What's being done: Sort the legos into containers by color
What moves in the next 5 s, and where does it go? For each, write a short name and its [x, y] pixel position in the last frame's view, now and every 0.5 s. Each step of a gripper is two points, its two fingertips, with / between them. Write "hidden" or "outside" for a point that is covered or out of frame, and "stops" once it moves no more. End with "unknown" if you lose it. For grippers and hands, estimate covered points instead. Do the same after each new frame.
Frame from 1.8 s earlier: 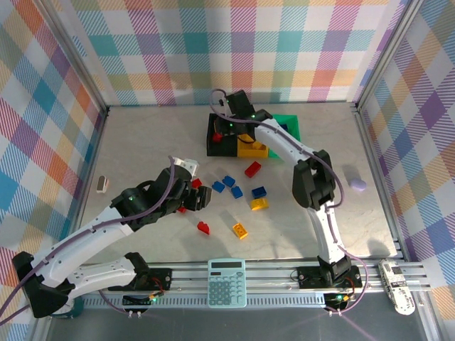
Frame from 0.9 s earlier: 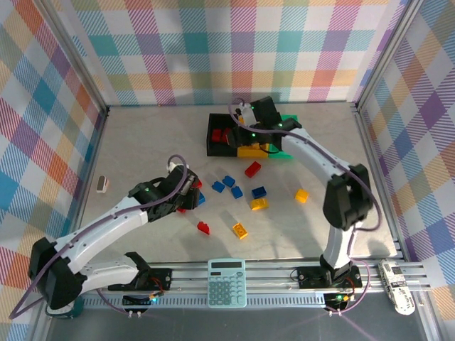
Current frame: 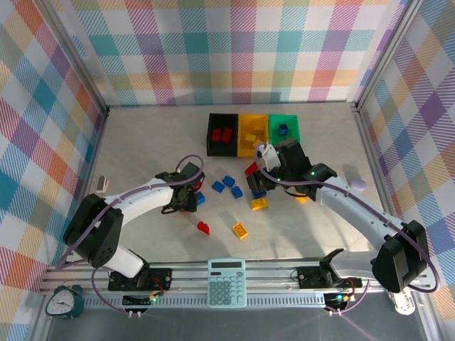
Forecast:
red lego brick: [181, 208] [181, 208] [182, 204] [184, 200] [195, 170] [211, 148] [221, 141] [222, 146] stops
robot's left gripper: [173, 203]/[189, 205] [176, 203]/[191, 203] [181, 204]/[189, 204] [181, 199]/[189, 199] [191, 163]/[199, 163] [217, 132]/[224, 132] [219, 127]/[233, 128] [209, 134]/[224, 134] [200, 148]/[216, 150] [195, 162]/[211, 165] [198, 168]/[214, 170]
robot's right gripper: [248, 181]/[260, 174] [249, 180]/[261, 174] [255, 194]/[267, 188] [252, 199]/[263, 192] [250, 200]/[261, 192] [253, 201]/[263, 193] [254, 206]/[265, 197] [253, 206]/[266, 197] [247, 189]/[268, 185] [246, 168]/[267, 174] [244, 163]/[262, 173]

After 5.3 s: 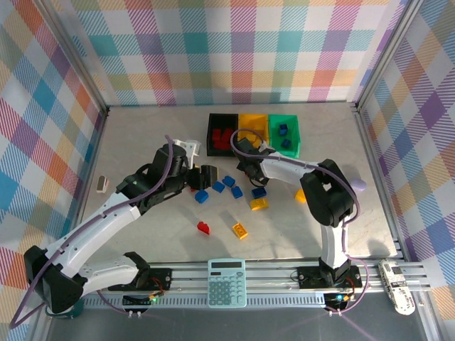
red lego brick: [252, 169] hidden hidden hidden hidden [222, 132] stops
robot's left gripper: [199, 169]/[215, 171] [199, 169]/[215, 172] [197, 168]/[213, 170] [198, 170]/[214, 172] [200, 169]/[215, 171] [192, 174]/[208, 175] [185, 175]/[205, 176] [185, 178]/[205, 178] [186, 190]/[205, 188] [186, 196]/[207, 194] [190, 194]/[209, 192]
robot's right gripper: [247, 166]/[263, 174] [244, 165]/[257, 172] [247, 168]/[255, 172] [252, 174]/[258, 177] [235, 150]/[242, 151] [222, 130]/[229, 129] [222, 135]/[237, 135] [242, 151]/[257, 146] [258, 177]/[271, 169] [264, 193]/[277, 185] [263, 195]/[275, 187]

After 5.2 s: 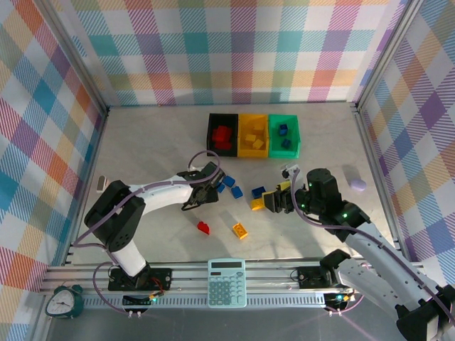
robot's left gripper: [191, 196]/[209, 194] [197, 194]/[208, 193] [198, 189]/[209, 189] [221, 152]/[232, 154] [253, 135]/[263, 136] [272, 130]/[282, 130] [272, 127]/[287, 128] [254, 132]/[270, 134] [211, 172]/[228, 176] [198, 192]/[214, 197] [199, 193]/[214, 198]
robot's right gripper: [263, 195]/[275, 187] [263, 195]/[275, 188] [264, 195]/[276, 188] [272, 188]/[285, 184] [280, 185]/[295, 184] [283, 187]/[297, 186] [285, 189]/[300, 188] [280, 189]/[295, 187] [266, 192]/[281, 190] [254, 197]/[270, 193] [249, 191]/[266, 186]

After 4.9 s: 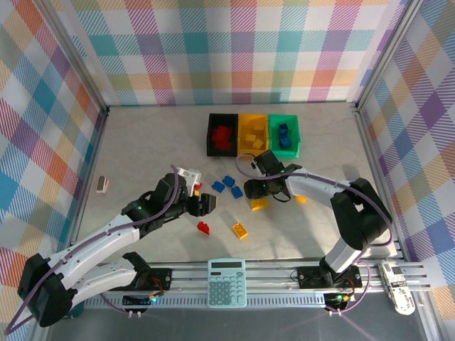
robot's left gripper: [199, 193]/[214, 198] [198, 193]/[214, 198] [199, 193]/[214, 198] [199, 193]/[214, 198] [198, 191]/[213, 196] [197, 192]/[212, 197] [209, 188]/[224, 194] [231, 186]/[244, 196] [249, 198]/[258, 211] [254, 196]/[261, 209] [255, 201]/[259, 208]
robot's right gripper: [250, 191]/[267, 186] [252, 192]/[265, 188] [255, 189]/[265, 186] [269, 141]/[280, 139] [276, 127]/[288, 126] [276, 128]/[290, 127] [278, 141]/[293, 140] [271, 189]/[285, 185] [262, 210]/[275, 202] stops

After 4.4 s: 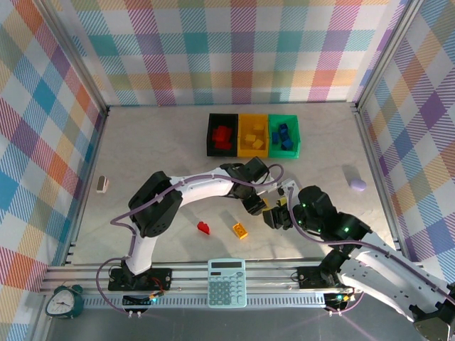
long yellow lego brick: [260, 205] [261, 198] [263, 190] [263, 182] [258, 169] [252, 155] [248, 144] stops
robot's left gripper: [253, 196]/[261, 209] [254, 200]/[259, 210] [256, 201]/[259, 206] [260, 174]/[264, 179] [254, 131]/[260, 135] [244, 132]/[255, 137] [237, 138]/[249, 144] [233, 174]/[244, 183] [224, 194]/[235, 204] stops
robot's right gripper: [263, 211]/[276, 203] [263, 212]/[276, 203] [264, 212]/[277, 204] [265, 212]/[279, 204] [274, 204]/[290, 198] [278, 206]/[294, 202] [288, 199]/[305, 199] [295, 192]/[313, 196] [297, 192]/[313, 196] [296, 189]/[308, 193] [294, 187]/[305, 190]

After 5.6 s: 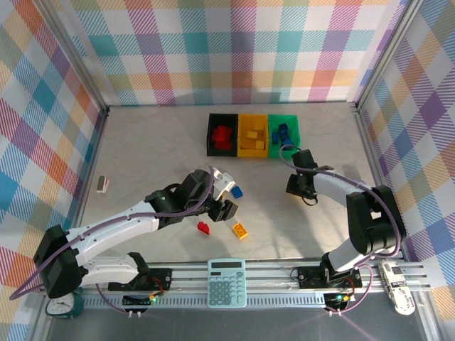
robot's left gripper: [225, 197]/[236, 206] [225, 196]/[236, 206] [208, 182]/[222, 192] [200, 182]/[215, 189] [193, 184]/[210, 191] [187, 189]/[207, 193] [186, 223]/[205, 219] [193, 233]/[211, 228] [198, 227]/[209, 224] [206, 213]/[211, 212] [206, 165]/[211, 164]
robot's right gripper: [293, 188]/[304, 192] [288, 177]/[298, 179] [270, 141]/[280, 140] [253, 124]/[262, 123] [244, 117]/[256, 116] [249, 129]/[262, 128] [255, 150]/[269, 149] [258, 170]/[272, 168] [261, 172]/[276, 170] [262, 173]/[277, 171] [266, 182]/[281, 180]

